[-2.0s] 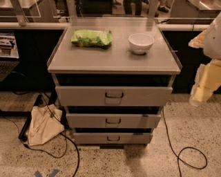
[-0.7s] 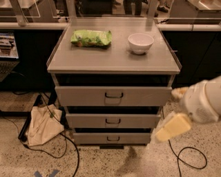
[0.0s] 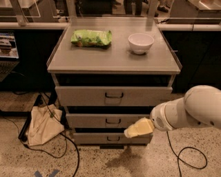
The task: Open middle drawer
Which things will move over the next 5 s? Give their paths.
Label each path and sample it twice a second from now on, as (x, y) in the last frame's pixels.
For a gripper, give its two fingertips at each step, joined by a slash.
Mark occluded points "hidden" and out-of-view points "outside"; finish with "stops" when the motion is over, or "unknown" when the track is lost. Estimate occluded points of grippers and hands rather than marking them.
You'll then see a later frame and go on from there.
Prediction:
robot gripper with yellow fingers: (126, 133)/(139, 122) (128, 131)/(137, 124) (134, 125)/(140, 121) (140, 119)/(143, 117) (138, 119)/(142, 116) (137, 124)/(139, 121) (135, 130)/(136, 127) (136, 127)/(137, 124) (136, 126)/(137, 123) (137, 121)/(138, 117) (137, 116)/(138, 112)

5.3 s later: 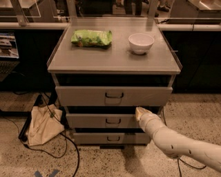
robot gripper with yellow fingers: (137, 112)/(138, 108) (137, 114)/(139, 110) (138, 114)/(139, 111) (138, 114)/(139, 110) (136, 113)/(138, 110) (135, 113)/(136, 109) (133, 114)/(134, 110) (133, 114)/(134, 111) (133, 115)/(134, 112) (133, 116)/(134, 112) (134, 118)/(135, 114)

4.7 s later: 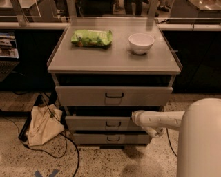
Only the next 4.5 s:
gray drawer with black handle: (113, 118) (113, 120) (113, 125) (113, 129) (113, 129) (113, 131) (113, 135) stops
robot gripper with yellow fingers: (133, 116)/(134, 113) (137, 120)/(138, 116) (141, 125)/(142, 121) (142, 129)/(143, 125) (140, 129)/(141, 125) (140, 130)/(141, 126) (140, 133)/(141, 129) (143, 138)/(144, 133) (145, 137)/(146, 133) (146, 136)/(147, 131)

